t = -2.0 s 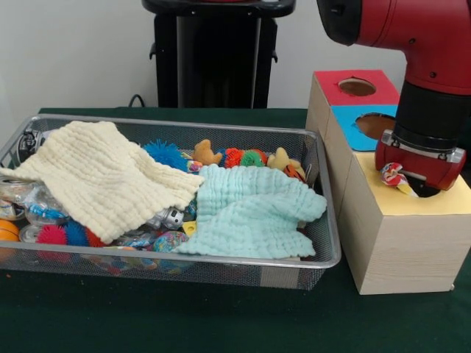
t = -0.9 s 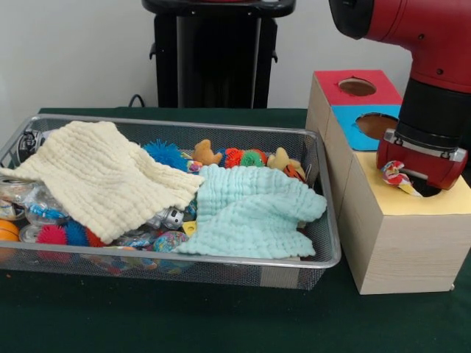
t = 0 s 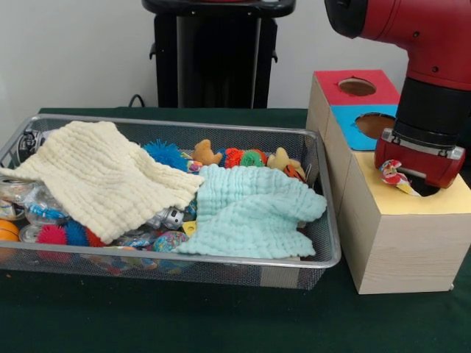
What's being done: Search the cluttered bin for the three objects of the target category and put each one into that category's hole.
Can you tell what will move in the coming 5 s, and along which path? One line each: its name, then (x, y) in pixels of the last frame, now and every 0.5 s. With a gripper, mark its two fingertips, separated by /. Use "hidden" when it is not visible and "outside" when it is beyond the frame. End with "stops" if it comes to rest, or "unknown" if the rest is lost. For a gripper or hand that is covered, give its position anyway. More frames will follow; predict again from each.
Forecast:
gripper: (397, 223)/(396, 223) (394, 215)/(394, 215) (395, 201)/(395, 201) (396, 195)/(396, 195) (405, 189)/(405, 189) (432, 184)/(415, 179) (469, 187)/(430, 177) (462, 177)/(425, 166) (423, 157)/(389, 144) (420, 150)/(386, 137) (369, 135)/(336, 117)

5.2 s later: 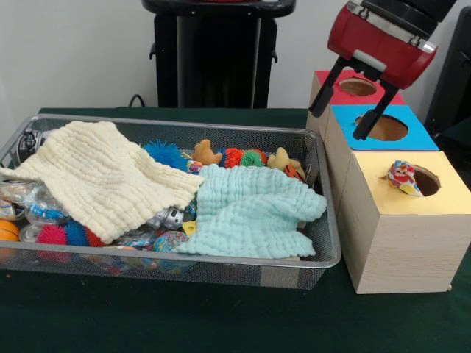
gripper: (351, 132)/(319, 114) (327, 137)/(295, 118) (294, 141)/(261, 120) (225, 170)/(193, 152) (175, 193)/(149, 177) (193, 205)/(165, 190) (214, 229)/(182, 218) (226, 240)/(193, 231) (216, 251)/(183, 242) (208, 257)/(174, 248) (196, 259)/(164, 251)

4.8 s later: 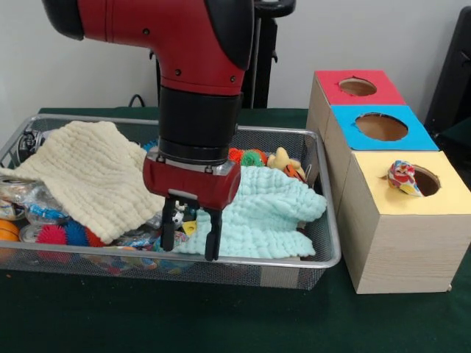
gripper: (199, 260)/(167, 251) (196, 257)/(164, 250) (203, 252)/(171, 248) (227, 238)/(195, 234) (216, 224)/(184, 220) (173, 217)/(141, 211) (138, 217)/(106, 210) (145, 237)/(115, 232) (150, 252)/(119, 247) (150, 259)/(119, 255) (149, 259)/(117, 255)

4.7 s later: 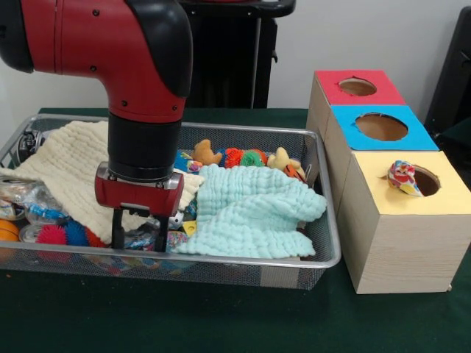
polka-dot paper sheet: (125, 259) (124, 259) (123, 260) (121, 260) (120, 259) (125, 240) (127, 205) (154, 162) (231, 116) (337, 87) (390, 78)
gripper: (150, 259)/(119, 255) (146, 260)/(115, 255) (138, 266)/(107, 261) (116, 270)/(114, 270) (113, 268)/(113, 268) (119, 234)/(119, 234) (119, 183)/(119, 183) (140, 138)/(140, 138) (223, 89)/(223, 89) (350, 55)/(350, 55) (426, 44)/(426, 44)

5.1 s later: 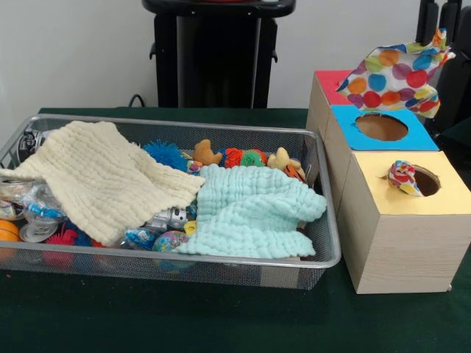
crumpled polka-dot paper: (404, 179) (404, 179) (404, 179) (404, 179) (404, 180) (405, 183) (406, 188) stops
polka-dot paper sheet: (398, 77) (392, 104) (379, 131) (376, 141) (379, 152) (383, 172) (383, 178) (385, 172) (386, 157) (390, 147) (399, 155)
gripper: (429, 44)/(429, 44) (423, 74)/(423, 74) (402, 111)/(402, 111) (399, 124)/(399, 124) (405, 129)/(405, 129) (405, 164)/(405, 164) (399, 194)/(399, 194) (403, 197)/(403, 197) (395, 173)/(395, 173) (399, 167)/(399, 167) (388, 176)/(388, 176)

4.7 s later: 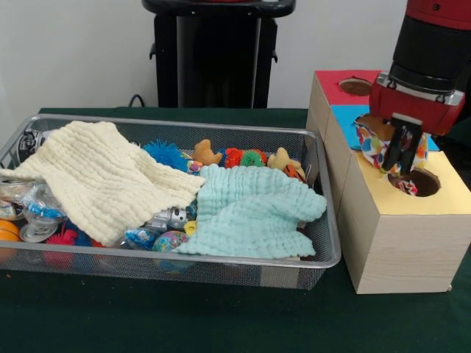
polka-dot paper sheet: (391, 149) (404, 159) (421, 172) (420, 181) (419, 189) (418, 194) stops
gripper: (390, 170)/(390, 170) (390, 178)/(390, 178) (399, 200)/(399, 200) (396, 213)/(396, 213) (389, 219)/(389, 219) (380, 228)/(380, 228) stops

